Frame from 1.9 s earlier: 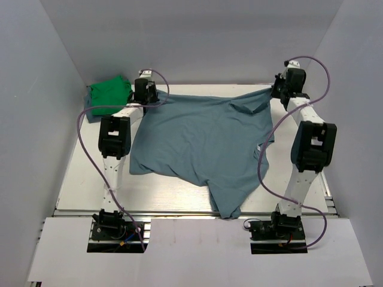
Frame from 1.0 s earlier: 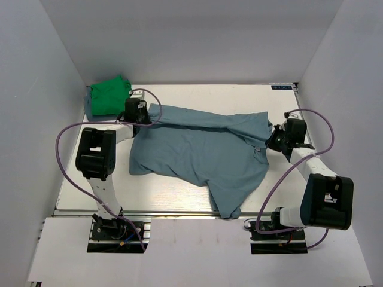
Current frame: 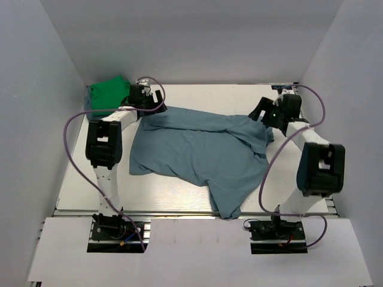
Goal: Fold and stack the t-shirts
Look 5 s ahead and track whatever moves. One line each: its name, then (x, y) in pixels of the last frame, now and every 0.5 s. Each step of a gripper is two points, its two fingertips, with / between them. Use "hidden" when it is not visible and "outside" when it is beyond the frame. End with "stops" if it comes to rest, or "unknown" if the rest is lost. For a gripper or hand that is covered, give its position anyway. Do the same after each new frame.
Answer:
blue-gray t-shirt: (205, 149) (204, 150) (202, 150) (202, 148) (203, 144) (209, 132) (209, 132) (209, 132) (209, 132) (209, 132) (204, 140)
robot's left gripper: (151, 112)/(166, 109) (147, 118)/(162, 114) (144, 119)/(158, 114) (143, 121)/(158, 116) (145, 116)/(159, 111) (152, 105)/(165, 100) (130, 112)/(147, 106) (126, 151)/(143, 143) (125, 156)/(141, 147) stops
robot's right gripper: (250, 116)/(263, 121) (251, 124)/(264, 133) (260, 120)/(275, 127) (241, 123)/(255, 127) (247, 117)/(261, 124) (255, 104)/(270, 109) (232, 119)/(250, 116) (210, 181)/(225, 173) (211, 184)/(224, 179) (221, 182)/(221, 182) (202, 180)/(203, 180)

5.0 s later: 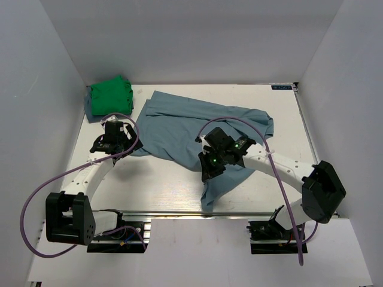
blue-gray t-shirt: (203, 141) (203, 141) (203, 141) (203, 141) (203, 141) (201, 143) (200, 144) (200, 144) (201, 144) (210, 136) (215, 126)
robot's left gripper: (123, 154)/(140, 145) (135, 152)/(151, 146) (178, 168)/(190, 172) (191, 181)/(197, 184) (193, 186)/(193, 186) (192, 199)/(192, 199) (191, 202)/(199, 209) (185, 166)/(202, 174) (159, 141)/(177, 143) (168, 125)/(185, 127) (170, 127)/(186, 129)
robot's right gripper: (202, 180)/(203, 180) (195, 178)/(205, 172) (224, 173)/(240, 170) (216, 164)/(231, 162) (214, 155)/(229, 156) (215, 150)/(229, 154) (219, 153)/(233, 155) (227, 142)/(245, 142) (241, 140)/(258, 143) (245, 125)/(260, 128) (251, 112)/(267, 114)

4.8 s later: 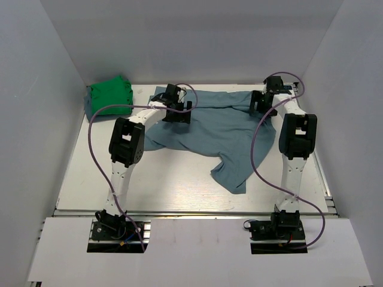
blue-gray t-shirt: (215, 126) (215, 126) (215, 126) (215, 126) (214, 127) (213, 128) (212, 129) (209, 126) (208, 121) (210, 117) (211, 115)
robot's left gripper: (174, 122)/(190, 123) (150, 133)/(168, 131) (135, 155)/(152, 149) (135, 152)/(148, 147) (145, 148)/(146, 147) (142, 147)/(142, 147) (139, 149)/(139, 149) (144, 136)/(144, 136) (145, 120)/(145, 120) (144, 108)/(144, 108) (147, 102)/(147, 102)
robot's right gripper: (250, 113)/(265, 115) (246, 115)/(264, 115) (234, 173)/(252, 172) (234, 182)/(251, 183) (232, 182)/(249, 184) (245, 186)/(245, 186) (248, 187)/(248, 187) (249, 149)/(249, 149) (261, 122)/(261, 122) (263, 104)/(263, 104) (262, 96)/(262, 96)

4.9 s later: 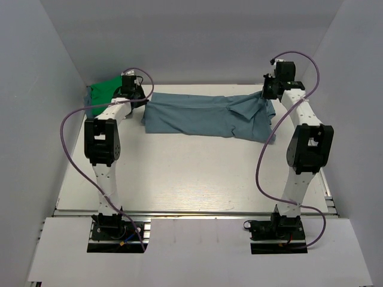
blue-gray t-shirt: (211, 115) (211, 115) (211, 116) (211, 116) (210, 127) (208, 144) (207, 151) stops
robot's left gripper: (145, 102)/(145, 102) (143, 105)/(156, 99) (147, 97)/(161, 92) (158, 105)/(171, 101) (160, 134)/(175, 131) (197, 181)/(210, 184) (180, 196)/(196, 201) (159, 151)/(178, 151) (141, 131)/(159, 126) (143, 136)/(161, 132) (148, 143)/(165, 140)
robot's right gripper: (263, 95)/(263, 95) (255, 100)/(264, 101) (254, 94)/(271, 97) (237, 109)/(251, 113) (234, 104)/(247, 108) (207, 99)/(218, 103) (200, 100)/(212, 102) (212, 87)/(227, 87) (213, 112)/(224, 114) (215, 111)/(215, 111) (198, 113)/(200, 112)

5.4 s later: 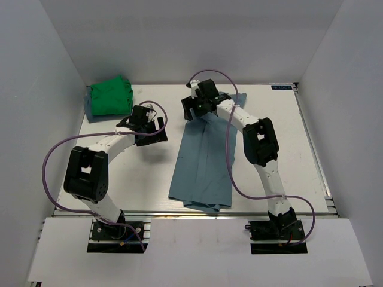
blue-gray t-shirt: (207, 151) (207, 151) (207, 151) (206, 151) (205, 151) (205, 151) (205, 151) (205, 151) (205, 151) (205, 150) (210, 141)
robot's left gripper: (150, 143)/(167, 140) (150, 143)/(167, 140) (151, 145)/(168, 142) (152, 145)/(168, 142) (154, 147)/(170, 143) (152, 147)/(169, 144) (151, 147)/(168, 144) (165, 135)/(181, 133) (186, 95)/(199, 95) (186, 111)/(197, 111) (189, 105)/(198, 104)
robot's right gripper: (185, 118)/(198, 111) (195, 105)/(210, 99) (211, 97)/(228, 97) (199, 101)/(214, 101) (191, 98)/(206, 96) (182, 105)/(197, 102) (175, 105)/(189, 99) (204, 119)/(222, 116) (211, 133)/(228, 132) (214, 138)/(230, 137) (215, 123)/(230, 123)

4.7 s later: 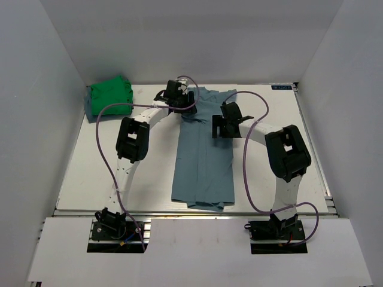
blue-gray t-shirt: (205, 149) (213, 135) (213, 135) (213, 135) (213, 135) (212, 135) (211, 134) (209, 121) (209, 116) stops
robot's left gripper: (186, 111)/(196, 111) (186, 101)/(199, 100) (176, 86)/(192, 84) (172, 142)/(189, 142) (188, 178)/(202, 181) (201, 185)/(202, 185) (199, 183)/(199, 183) (196, 149)/(196, 149) (190, 127)/(190, 127) (190, 122)/(190, 122) (183, 115)/(192, 111)
robot's right gripper: (215, 136)/(230, 136) (216, 117)/(231, 118) (220, 115)/(236, 115) (236, 159)/(253, 162) (236, 174)/(252, 177) (239, 176)/(239, 176) (239, 174)/(239, 174) (237, 145)/(237, 145) (230, 118)/(230, 118) (229, 115)/(229, 115) (219, 109)/(226, 113)

